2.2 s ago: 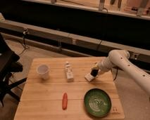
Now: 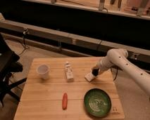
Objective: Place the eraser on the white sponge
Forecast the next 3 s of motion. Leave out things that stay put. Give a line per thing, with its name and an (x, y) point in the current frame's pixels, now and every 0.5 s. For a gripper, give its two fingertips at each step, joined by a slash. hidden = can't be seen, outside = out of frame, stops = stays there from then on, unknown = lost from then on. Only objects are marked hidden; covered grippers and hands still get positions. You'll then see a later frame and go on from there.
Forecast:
black eraser: (95, 72) (95, 72) (95, 72) (95, 72) (95, 72) (94, 74) (93, 76)
robot's right gripper: (98, 73)/(92, 70) (97, 73)/(92, 70) (97, 73)/(92, 69) (97, 73)/(92, 69) (99, 74)/(91, 69) (100, 77)/(88, 69) (101, 77)/(89, 68)

